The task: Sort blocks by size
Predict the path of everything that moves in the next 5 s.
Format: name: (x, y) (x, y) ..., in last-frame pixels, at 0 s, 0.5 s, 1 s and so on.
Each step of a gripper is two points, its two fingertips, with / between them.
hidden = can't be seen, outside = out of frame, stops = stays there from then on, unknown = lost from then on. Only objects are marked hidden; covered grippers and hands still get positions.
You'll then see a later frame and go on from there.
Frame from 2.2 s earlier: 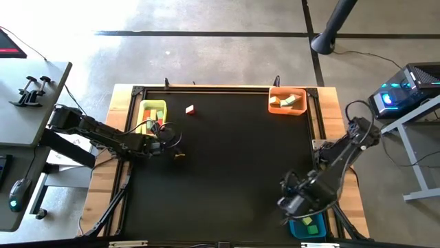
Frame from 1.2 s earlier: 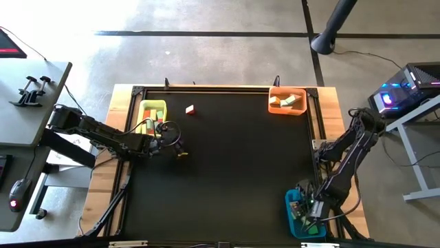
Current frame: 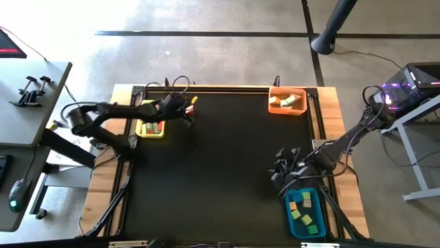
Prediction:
red block: (190, 110) (190, 109) (197, 115) (211, 135) (220, 151) (225, 148) (241, 139) (273, 101) stops
left gripper: (193, 107)/(190, 120) (194, 105)/(191, 115) (199, 111)/(196, 119) (213, 132)/(210, 139) (222, 148)/(220, 155) (222, 145)/(219, 153) (221, 140)/(217, 152) (221, 140)/(216, 152) (221, 140)/(216, 152) (221, 140)/(216, 152) (195, 134)/(191, 147)
right gripper: (272, 163)/(269, 171) (272, 163)/(267, 172) (268, 160)/(263, 169) (251, 152)/(247, 163) (230, 147)/(227, 160) (226, 144)/(224, 153) (241, 136)/(238, 143) (274, 99)/(270, 105) (275, 98)/(272, 105) (276, 96)/(272, 108) (264, 130)/(264, 140)

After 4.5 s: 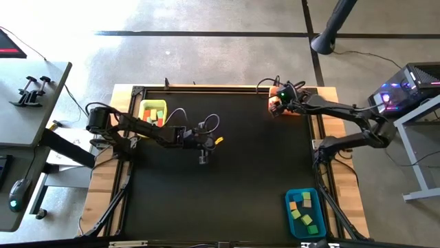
left gripper: (221, 140)/(216, 152) (195, 134)/(191, 147) (180, 126)/(178, 138) (173, 123)/(172, 134) (171, 125)/(171, 137) (172, 134)/(172, 142) (173, 142)/(172, 145) (174, 141)/(174, 143) stops
right gripper: (276, 96)/(272, 108) (264, 130)/(264, 140) (268, 140)/(271, 151) (273, 142)/(276, 153) (273, 142)/(276, 154) (273, 146)/(275, 153) (273, 148)/(274, 151) (273, 143)/(274, 145) (277, 142)/(278, 144) stops

